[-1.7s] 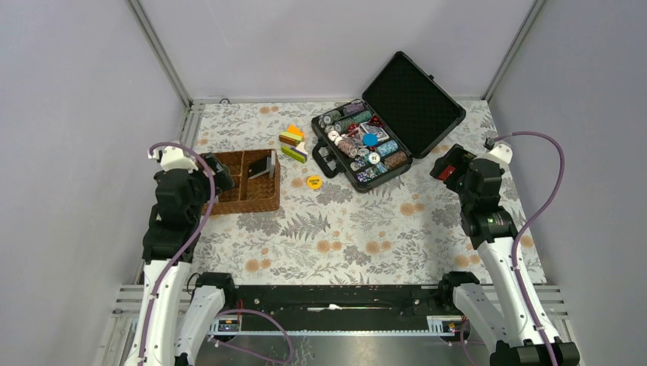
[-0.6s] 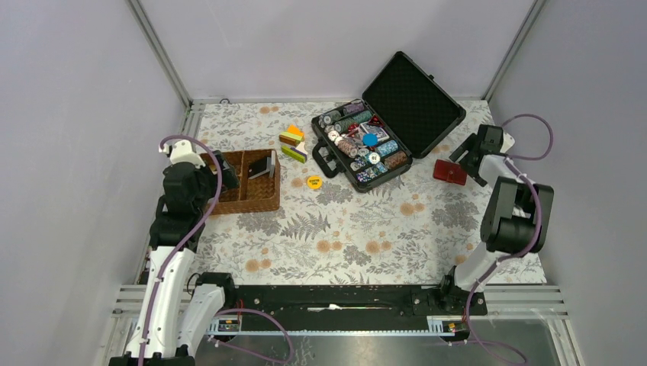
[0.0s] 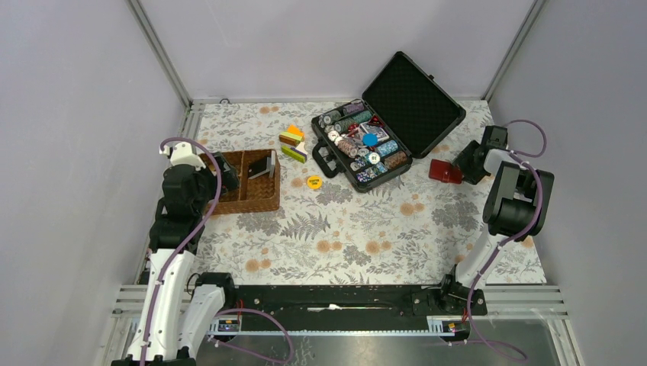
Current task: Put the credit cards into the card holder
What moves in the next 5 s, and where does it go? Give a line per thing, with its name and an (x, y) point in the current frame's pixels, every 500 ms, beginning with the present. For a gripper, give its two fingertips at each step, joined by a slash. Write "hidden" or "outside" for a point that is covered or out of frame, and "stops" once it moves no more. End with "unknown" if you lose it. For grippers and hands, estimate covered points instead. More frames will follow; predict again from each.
red card holder: (446, 172) (431, 181) (413, 193) (378, 212) (345, 229) (332, 231) (318, 233) (307, 214) (301, 203) (304, 216) (304, 221)
robot's left gripper: (204, 179)/(234, 169) (206, 179)/(235, 169) (210, 179)/(239, 169) (243, 179)/(270, 177) (299, 210)/(315, 216) (309, 213)/(321, 222) (318, 224)/(319, 226) (308, 199)/(309, 200) (303, 199)/(304, 200) (310, 209)/(311, 209) (312, 214)/(312, 215)
robot's right gripper: (452, 168)/(463, 177) (451, 174)/(451, 174) (428, 197)/(428, 197) (389, 215)/(389, 215) (352, 217)/(352, 217) (330, 217)/(330, 217) (326, 219)/(326, 219) (322, 208)/(334, 194) (317, 215)/(322, 200) (315, 227)/(318, 215) (312, 237)/(313, 227)

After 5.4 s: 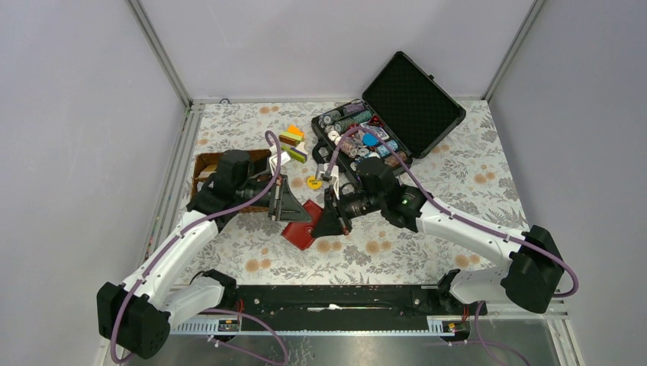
red card holder: (304, 224) (305, 226) (309, 229) (312, 242) (312, 240) (311, 240) (310, 241) (311, 238) (312, 237) stops
robot's left gripper: (312, 217)/(312, 217) (312, 217)/(312, 217) (311, 225)/(313, 225) (312, 229)/(314, 229) (310, 233)/(311, 233) (307, 234)/(308, 233) (295, 235)/(311, 230) (295, 237)/(317, 234) (301, 239)/(319, 238) (302, 240)/(319, 240) (299, 236)/(315, 236)
robot's right gripper: (311, 235)/(311, 235) (312, 243)/(312, 243) (323, 236)/(334, 219) (334, 247)/(351, 244) (331, 248)/(341, 246) (324, 241)/(332, 240) (326, 237)/(326, 237) (323, 227)/(323, 227) (326, 229)/(326, 229) stops

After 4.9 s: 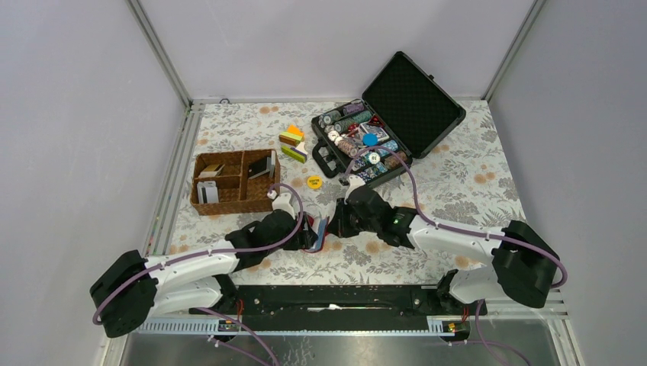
robot's left gripper: (301, 236)/(316, 236) (288, 238)/(304, 238) (283, 239)/(298, 238) (295, 241)/(301, 240) (300, 241)/(301, 241) (300, 241)/(301, 241) (301, 243)/(302, 243) (303, 246)/(307, 245) (287, 250)/(306, 249) (276, 243)/(301, 243) (243, 207)/(270, 198)
robot's right gripper: (328, 228)/(328, 228) (332, 231)/(332, 231) (342, 232)/(348, 231) (339, 229)/(350, 227) (329, 240)/(334, 239) (330, 243)/(334, 243) (319, 241)/(323, 241) (310, 237)/(315, 237) (302, 232)/(307, 231) (293, 224)/(304, 222) (299, 200)/(317, 196)

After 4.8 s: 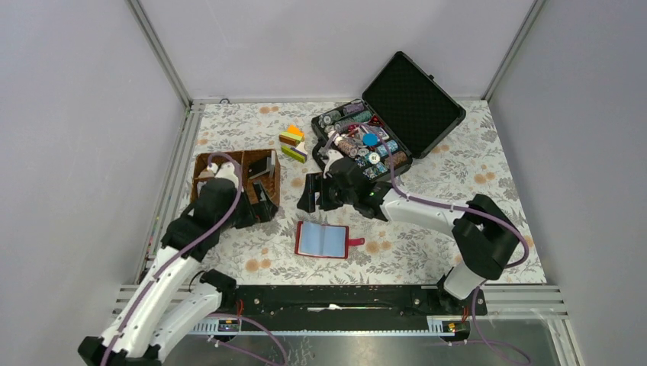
robot's left gripper: (250, 214)/(277, 208) (252, 170)/(277, 161) (268, 157)/(286, 149) (270, 161)/(287, 153) (272, 159)/(286, 153) (273, 157)/(282, 153) (273, 157)/(277, 155) (273, 156)/(275, 155) (273, 156)/(273, 156) (266, 153)/(266, 153) (253, 148)/(254, 148)
robot's right gripper: (298, 206)/(316, 202) (302, 192)/(322, 187) (316, 190)/(336, 186) (320, 194)/(339, 190) stops

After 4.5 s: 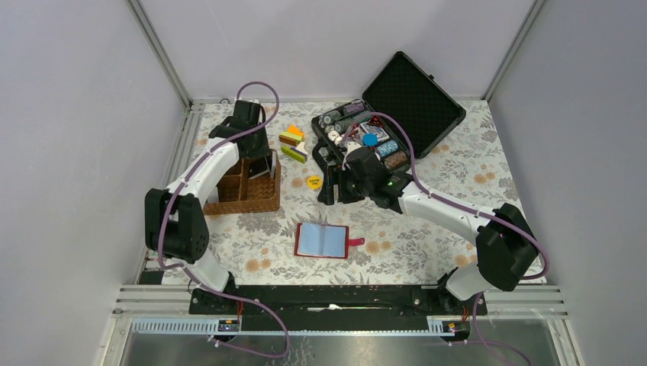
black credit card: (259, 165) (267, 170) (276, 174) (293, 228) (284, 240) (284, 241) (283, 241) (283, 242) (283, 242) (283, 246) (285, 249)
robot's left gripper: (265, 153)/(265, 153) (253, 149)/(254, 149) (266, 163)/(267, 163) (288, 185)/(288, 185) (278, 220)/(292, 214) (264, 233)/(278, 221) (260, 234)/(273, 221) stops
robot's right gripper: (319, 198)/(339, 195) (320, 196)/(340, 192) (317, 190)/(325, 176) (319, 194)/(320, 179) (306, 220)/(314, 204) (293, 235)/(302, 221) (289, 245)/(295, 225) (285, 248)/(291, 224) (285, 249)/(292, 224) (287, 251)/(294, 226) (288, 256)/(294, 230)

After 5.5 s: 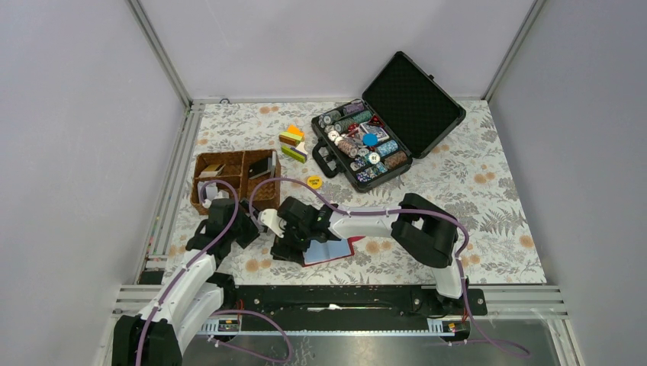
robot's left gripper: (259, 233)/(271, 219) (258, 234)/(270, 220) (256, 234)/(269, 220) (255, 234)/(268, 220) (254, 234)/(266, 220) (254, 233)/(267, 219) (262, 232)/(275, 219) (263, 234)/(277, 221) (263, 236)/(277, 222) (247, 237)/(264, 220) (217, 217)/(232, 195)

